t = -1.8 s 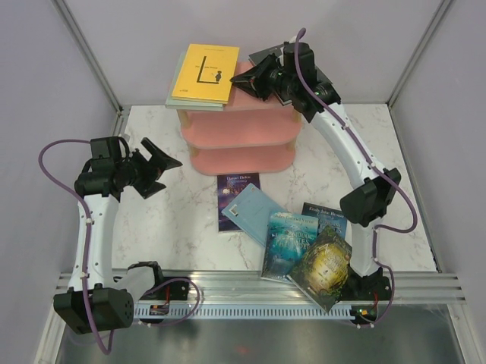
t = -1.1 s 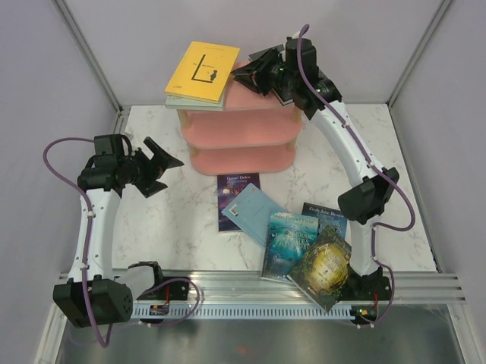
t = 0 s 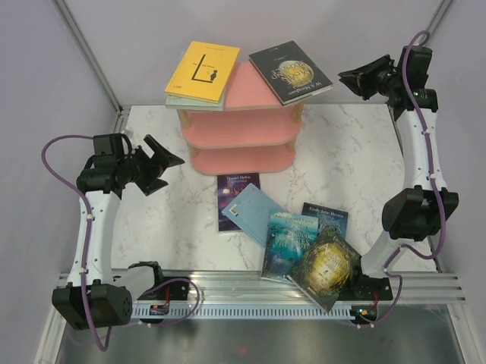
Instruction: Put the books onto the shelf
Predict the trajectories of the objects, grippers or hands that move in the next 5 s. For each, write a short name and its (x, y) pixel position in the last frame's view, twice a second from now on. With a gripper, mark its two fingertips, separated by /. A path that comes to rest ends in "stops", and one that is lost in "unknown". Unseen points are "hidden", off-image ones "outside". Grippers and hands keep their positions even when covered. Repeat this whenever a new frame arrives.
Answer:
black book with moon cover: (290, 72) (286, 74) (276, 76) stops
light blue book: (257, 215) (257, 215) (257, 215) (257, 215) (257, 215) (257, 215) (259, 214) (254, 203) (239, 183) (242, 179) (245, 176)
robot's left gripper: (168, 181)/(183, 161) (168, 184)/(183, 164) (169, 186)/(184, 166) (189, 203)/(206, 186) (214, 219)/(230, 204) (221, 219)/(235, 203) (238, 212)/(241, 205) (232, 192)/(232, 191) (216, 170)/(217, 169) (216, 166)/(216, 165) (216, 162)/(216, 161)
robot's right gripper: (340, 75)/(341, 78) (321, 80)/(321, 82) (308, 83)/(308, 85) (332, 95)/(340, 113) (314, 166)/(327, 186) (311, 169)/(325, 187) (310, 171)/(324, 189) (298, 163)/(312, 179) (274, 162)/(287, 174) (266, 171)/(275, 183) (270, 174)/(272, 181)

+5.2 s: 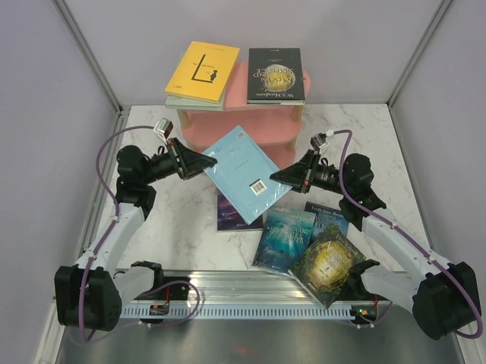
light blue book: (246, 174) (242, 179) (235, 193) (244, 169) (261, 93) (276, 58) (278, 63) (277, 69) stops
robot's left gripper: (217, 161)/(217, 160) (219, 156)/(220, 152) (219, 157)/(220, 153) (188, 171)/(196, 155) (182, 179)/(192, 163) (181, 180)/(192, 164) (182, 184)/(192, 168) (182, 184)/(193, 169) (182, 184)/(193, 169) (189, 203)/(201, 186) (194, 220)/(211, 204)
robot's right gripper: (271, 177)/(271, 179) (266, 182)/(266, 182) (257, 218)/(257, 218) (266, 204)/(266, 204) (283, 123)/(283, 124) (289, 76)/(289, 77) (290, 80)/(290, 81) (294, 68)/(296, 88) (314, 81)/(321, 101) (322, 108)/(338, 123) (276, 191)/(290, 204)

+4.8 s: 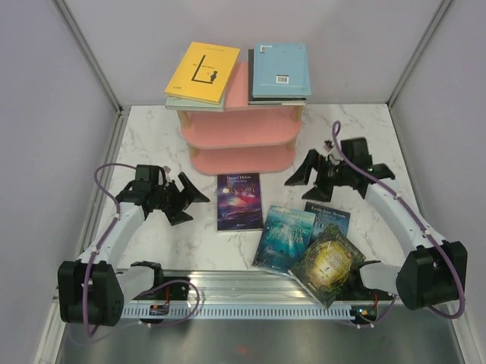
purple Robinson Crusoe book: (239, 202) (239, 202) (238, 203) (230, 209) (223, 211) (215, 201) (215, 194) (213, 191) (215, 184) (213, 154) (203, 55)
robot's left gripper: (193, 217)/(208, 200) (200, 217)/(218, 204) (211, 208)/(227, 195) (229, 215)/(238, 205) (227, 219)/(229, 217) (216, 201)/(217, 198) (216, 193)/(217, 191) (216, 192)/(215, 190) (203, 188)/(207, 177) (156, 180)/(172, 165) (155, 196)/(172, 180)
robot's right gripper: (287, 182)/(302, 195) (265, 175)/(278, 187) (244, 184)/(260, 193) (235, 195)/(249, 202) (243, 206)/(258, 213) (240, 203)/(255, 208) (233, 204)/(243, 208) (232, 203)/(234, 205) (224, 199)/(226, 201) (226, 172)/(228, 174) (214, 69)/(216, 73)

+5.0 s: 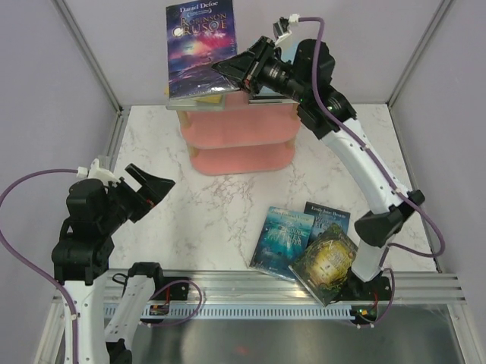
purple Robinson Crusoe book: (202, 48) (203, 60) (205, 60) (202, 64) (206, 68) stops
robot's left gripper: (154, 197)/(172, 180) (155, 202)/(173, 185) (155, 202)/(173, 185) (156, 200)/(174, 183) (158, 202)/(176, 184) (158, 202)/(177, 184) (159, 202)/(177, 185) (168, 195)/(185, 178) (223, 225)/(242, 216) (253, 238)/(269, 231) (262, 247)/(272, 239)
robot's right gripper: (213, 67)/(215, 70) (211, 71)/(213, 75) (209, 68)/(212, 73) (203, 57)/(213, 80) (211, 67)/(223, 89) (213, 76)/(225, 97) (221, 80)/(234, 101) (254, 81)/(267, 96) (301, 209)/(322, 218) (302, 231)/(312, 235) (292, 222)/(297, 224)

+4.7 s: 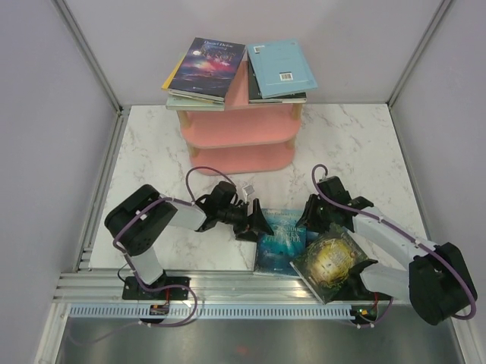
teal ocean cover book: (280, 243) (275, 238) (269, 234) (264, 230) (260, 229) (255, 228) (248, 227) (232, 201) (229, 190) (231, 182) (251, 174)
robot's left gripper: (260, 241)/(274, 234) (263, 247)/(270, 241) (259, 231)/(263, 227) (243, 215)/(244, 214) (222, 226)/(240, 219) (244, 230)/(250, 226) (245, 233)/(248, 231) (228, 203)/(230, 200) (228, 187)/(227, 184) (225, 189)/(227, 178) (201, 200)/(215, 187)
robot's right gripper: (297, 227)/(303, 230) (289, 221)/(294, 223) (279, 222)/(297, 231) (276, 217)/(293, 227) (288, 231)/(294, 234) (271, 228)/(274, 230) (259, 220)/(276, 228) (259, 208)/(277, 218) (243, 196)/(252, 206) (247, 197)/(248, 200) (267, 190)/(269, 193)

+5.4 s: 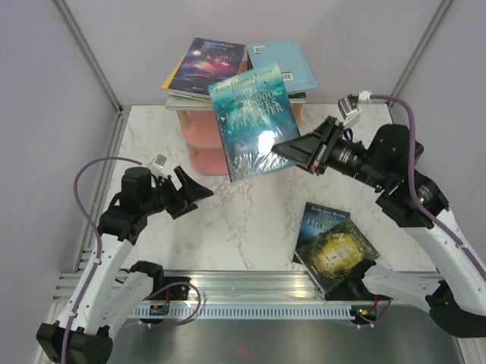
teal ocean cover book: (256, 122) (278, 48) (286, 51) (281, 57) (283, 62) (287, 65) stops
dark blue Bronte book: (322, 237) (322, 237) (322, 237) (322, 237) (322, 237) (322, 237) (322, 237) (322, 237) (322, 237) (310, 241) (288, 248)
green and gold book: (336, 256) (336, 256) (336, 256) (336, 256) (336, 256) (336, 256) (336, 256) (336, 256) (336, 256) (328, 258) (312, 261)
robot's left gripper: (197, 204)/(212, 192) (194, 206)/(208, 194) (193, 207)/(207, 196) (193, 207)/(208, 195) (194, 206)/(209, 193) (195, 204)/(210, 191) (195, 203)/(210, 190) (195, 203)/(210, 190) (199, 203)/(213, 191) (208, 209)/(222, 198) (210, 212)/(224, 201)
robot's right gripper: (275, 145)/(277, 148) (288, 58)/(290, 64) (297, 59)/(298, 65) (289, 62)/(291, 69) (291, 52)/(294, 77) (302, 55)/(304, 80) (307, 66)/(315, 88) (320, 66)/(328, 88) (330, 136)/(345, 156) (344, 199)/(359, 220) (311, 200)/(325, 218)

